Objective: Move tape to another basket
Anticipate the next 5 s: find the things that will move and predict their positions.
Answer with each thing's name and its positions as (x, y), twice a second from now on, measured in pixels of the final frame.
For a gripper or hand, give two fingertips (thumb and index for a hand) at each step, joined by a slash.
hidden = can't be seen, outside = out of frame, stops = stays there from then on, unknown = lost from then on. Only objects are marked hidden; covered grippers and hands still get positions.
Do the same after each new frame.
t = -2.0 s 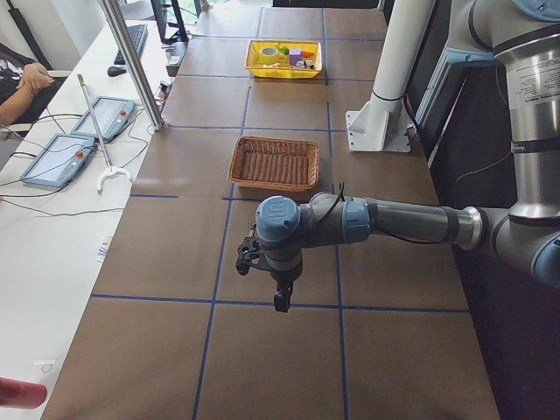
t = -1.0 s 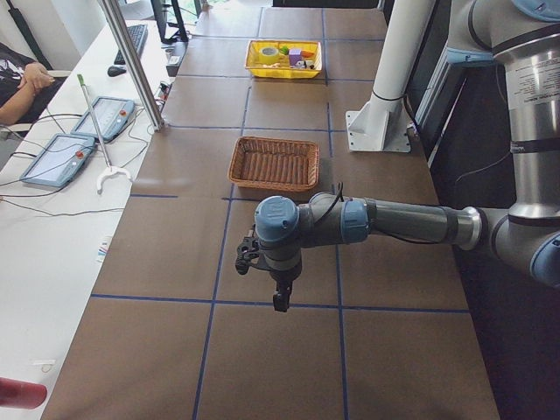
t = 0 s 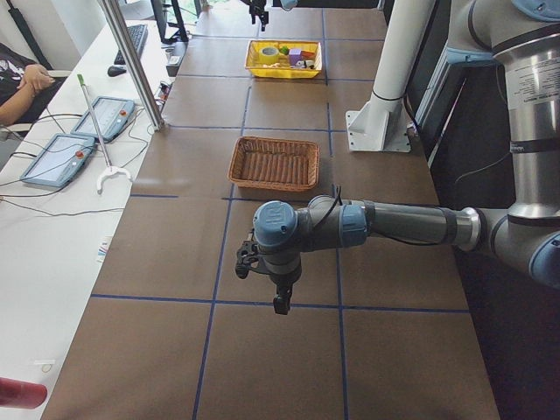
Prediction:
yellow tape roll: (269, 55) (269, 55) (269, 55) (267, 54) (266, 52) (264, 50) (261, 48) (258, 48) (255, 47) (262, 45) (274, 44)
hand on the left: (40, 68)/(53, 80) (40, 68)/(52, 80) (39, 68)/(51, 80) (38, 68)/(50, 80) (37, 68)/(49, 80) (35, 68)/(48, 80) (34, 70)/(43, 82) (32, 73)/(36, 86) (30, 75)/(30, 89) stops
hand on the right: (38, 69)/(32, 84) (37, 69)/(31, 84) (37, 69)/(31, 84) (36, 69)/(30, 84) (36, 69)/(29, 84) (35, 69)/(28, 84) (35, 70)/(31, 82) (36, 71)/(36, 80) (37, 72)/(42, 78) stops
robot's left gripper: (286, 308)/(293, 276) (286, 308)/(293, 276) (286, 308)/(293, 276) (286, 308)/(293, 276) (286, 308)/(293, 276) (285, 308)/(292, 276) (263, 292)/(274, 262) (235, 265)/(249, 237) (237, 230)/(248, 204) (252, 187)/(259, 162) (265, 138)/(269, 113)
robot's right gripper: (262, 33)/(253, 26) (263, 45)/(255, 39) (267, 52)/(259, 45) (269, 56)/(261, 49) (267, 57)/(265, 55) (263, 52)/(261, 51) (255, 46)/(255, 45) (250, 47)/(250, 46) (253, 51)/(253, 51) (261, 52)/(261, 54) (271, 53)/(270, 55)

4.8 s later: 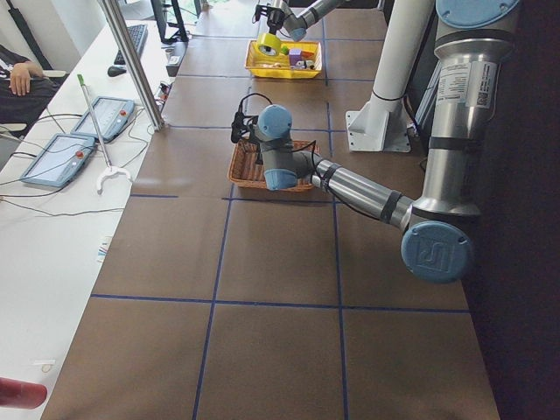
yellow tape roll: (269, 45) (283, 42) (298, 38) (307, 37) (315, 37) (323, 36) stops
hand on the left: (30, 79)/(28, 93) (31, 79)/(29, 93) (31, 80)/(30, 94) outside outside outside outside outside (37, 108)/(41, 115) (39, 105)/(44, 110) (41, 102)/(47, 106)
hand on the right: (37, 72)/(43, 77) (37, 72)/(43, 77) (37, 73)/(43, 78) (35, 71)/(41, 77) (33, 70)/(39, 76) (31, 68)/(38, 75) (35, 68)/(41, 76) (42, 70)/(48, 78) (49, 72)/(54, 81) (55, 74)/(60, 82) (56, 78)/(62, 86)
robot's left gripper: (259, 155)/(264, 130) (278, 108)/(279, 82) (302, 70)/(302, 44) (315, 51)/(314, 25) (321, 45)/(319, 20) (323, 43)/(321, 18) (321, 44)/(319, 20) (324, 43)/(322, 19) (324, 41)/(322, 16) (324, 38)/(322, 17) (323, 32)/(322, 23)
robot's right gripper: (267, 52)/(267, 54) (279, 53)/(278, 56) (296, 52)/(296, 56) (313, 50)/(312, 54) (318, 49)/(318, 54) (322, 51)/(322, 56) stops

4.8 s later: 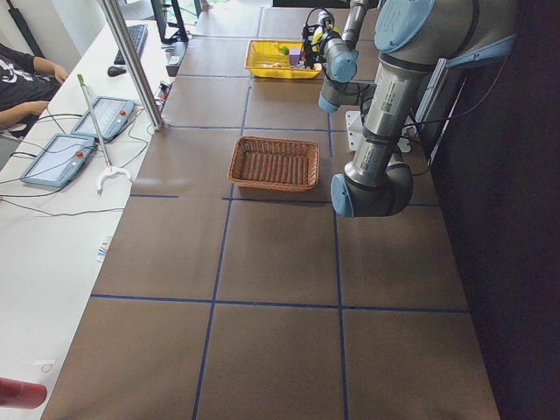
yellow tape roll: (326, 36) (325, 36) (325, 36) (316, 43) (307, 51) (298, 62) (289, 88) (281, 115) (278, 139) (275, 160) (273, 167)
hand on the right: (58, 75)/(64, 83) (54, 82)/(58, 91) (50, 89)/(53, 98) (50, 88)/(53, 96) (50, 86)/(54, 94) (51, 85)/(54, 92) outside outside outside outside outside
robot's left gripper: (323, 35)/(322, 20) (323, 30)/(322, 24) (323, 28)/(323, 23) (322, 26)/(322, 21) (313, 32)/(312, 27) (299, 50)/(298, 45) (290, 78)/(290, 73) (276, 110)/(276, 105) (270, 138)/(270, 134) (274, 156)/(275, 153) (275, 161)/(279, 150)
robot's right gripper: (325, 53)/(325, 58) (325, 53)/(325, 58) (325, 44)/(323, 63) (325, 41)/(322, 63) (319, 40)/(316, 61) (302, 45)/(301, 60) (281, 43)/(284, 51) (271, 53)/(275, 53) (269, 54)/(269, 48) (274, 38)/(270, 30) (276, 35)/(271, 28)

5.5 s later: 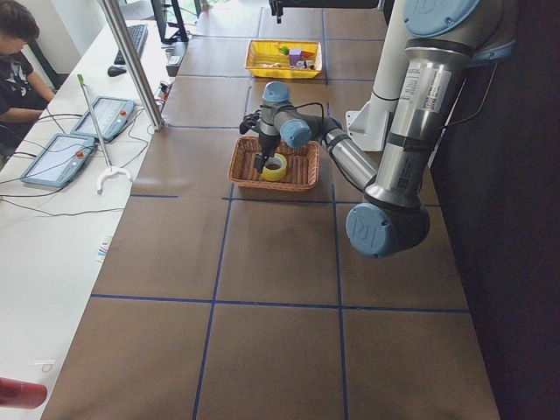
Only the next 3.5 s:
robot's left gripper: (260, 172)/(271, 158) (235, 226)/(253, 209) (243, 280)/(257, 253) (274, 308)/(282, 278) (281, 316)/(288, 285) stops
robot's right gripper: (278, 25)/(273, 18) (283, 10)/(277, 4) (288, 3)/outside (292, 3)/outside stops

